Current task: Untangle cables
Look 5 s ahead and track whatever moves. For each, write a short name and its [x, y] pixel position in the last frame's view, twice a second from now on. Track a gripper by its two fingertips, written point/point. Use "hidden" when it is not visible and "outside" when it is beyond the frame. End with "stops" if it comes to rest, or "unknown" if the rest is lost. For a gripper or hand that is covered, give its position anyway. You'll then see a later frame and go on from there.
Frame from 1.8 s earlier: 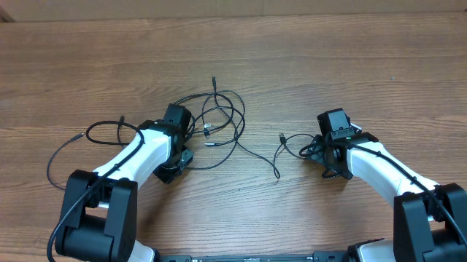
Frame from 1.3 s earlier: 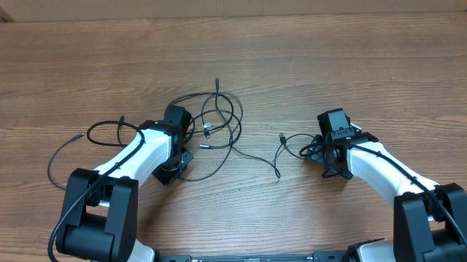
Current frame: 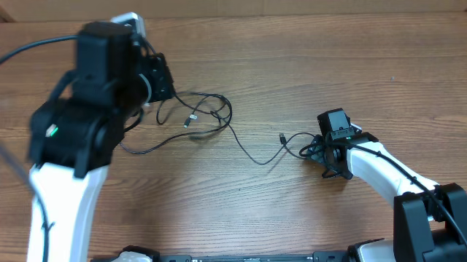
black cable with silver tip: [155, 95] [175, 89] [217, 150] [217, 153] [217, 153] [217, 153] [216, 153] [185, 124] [94, 82] [30, 100] [30, 127]
robot's left gripper: [155, 66]/[155, 66] [132, 41]/[132, 41] [107, 49]/[107, 49] [136, 73]/[163, 62] [185, 90]/[207, 79] [195, 111]/[214, 98] [202, 112]/[202, 112] [176, 78]/[176, 78] [40, 30]/[40, 30] outside outside

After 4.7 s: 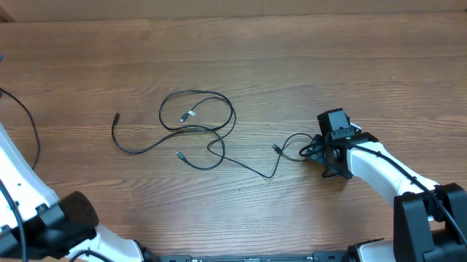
black cable with silver tip: [18, 124] [38, 129] [36, 129] [36, 129] [36, 129] [36, 129] [36, 129] [36, 129] [36, 129] hidden hidden
black cable with white tag: [247, 140] [247, 140] [247, 140] [247, 140] [247, 140] [247, 140] [247, 140] [247, 127] [243, 96] [219, 63] [119, 78]
robot's left gripper: outside outside/[6, 74] [34, 97]/[56, 61] [109, 89]/[144, 71] [173, 116]/[209, 115] [200, 147]/[234, 146] [207, 159]/[227, 152] [223, 127]/[223, 127] [215, 25]/[215, 24] outside outside

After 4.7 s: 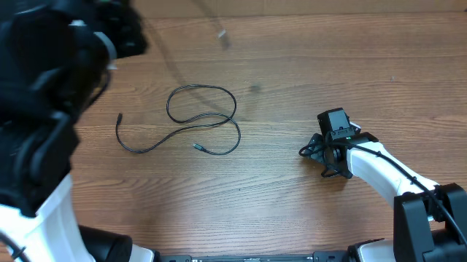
black cable with white tag: [204, 51] [61, 96] [59, 117] [66, 132] [62, 151] [75, 178] [55, 174] [45, 173] [45, 171] [54, 165] [61, 160]
robot's left gripper: outside outside [9, 52]/[9, 52] [4, 75]/[4, 74] [12, 124]/[12, 124] [14, 161]/[14, 161] outside outside outside [31, 137]/[35, 97] [77, 148]/[97, 115]

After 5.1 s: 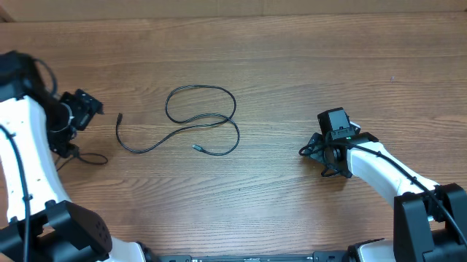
black cable with white tag: [61, 160] [53, 155] [46, 148] [42, 138] [27, 148] stops
robot's left gripper: [80, 149]/[101, 117] [90, 166]/[104, 142] [93, 158]/[93, 158] [54, 113]/[54, 113] outside [27, 133]/[38, 95] [104, 123]/[133, 98] [151, 117]/[184, 103] [195, 131]/[220, 114] [201, 139]/[219, 119] [204, 126]/[208, 122]

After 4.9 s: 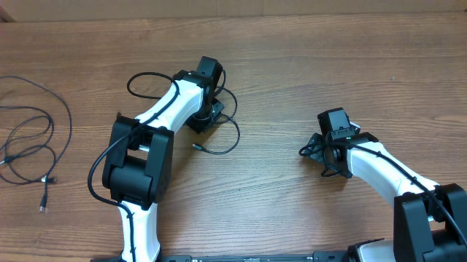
black cable with teal plug: [188, 122] [172, 116] [154, 114] [128, 126] [113, 134] [113, 134] [113, 134] [113, 134] [113, 134] [110, 135] [89, 133]
robot's left gripper: [205, 127]/[209, 123] [194, 104]/[195, 104] [140, 85]/[141, 85] [34, 89]/[37, 84] [34, 113]/[41, 96] [64, 128]/[73, 112] [91, 141]/[100, 130] [101, 143]/[109, 135] [113, 159]/[119, 154] [116, 158]/[116, 158] [64, 125]/[64, 124]

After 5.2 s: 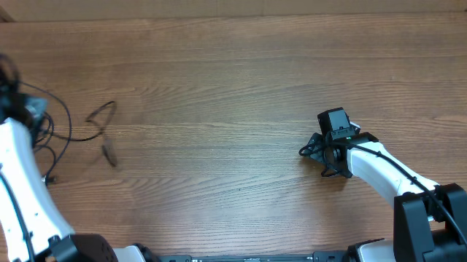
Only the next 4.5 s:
black cable with teal plug: [77, 131] [49, 153] [38, 168] [51, 175] [64, 181] [57, 181] stops
robot's left gripper: [25, 131]/[25, 130] outside outside outside [53, 137]/[56, 128] [116, 127]/[140, 110] [164, 138]/[190, 133] [159, 153]/[184, 150] [158, 167]/[182, 162] [131, 173]/[165, 163]
robot's right gripper: [313, 150]/[340, 164] [313, 150]/[340, 164] [313, 150]/[340, 164] [313, 150]/[340, 164] [313, 150]/[340, 164] [299, 145]/[329, 154] [289, 149]/[320, 154] [293, 144]/[327, 148] [298, 148]/[331, 152] [311, 146]/[347, 146]

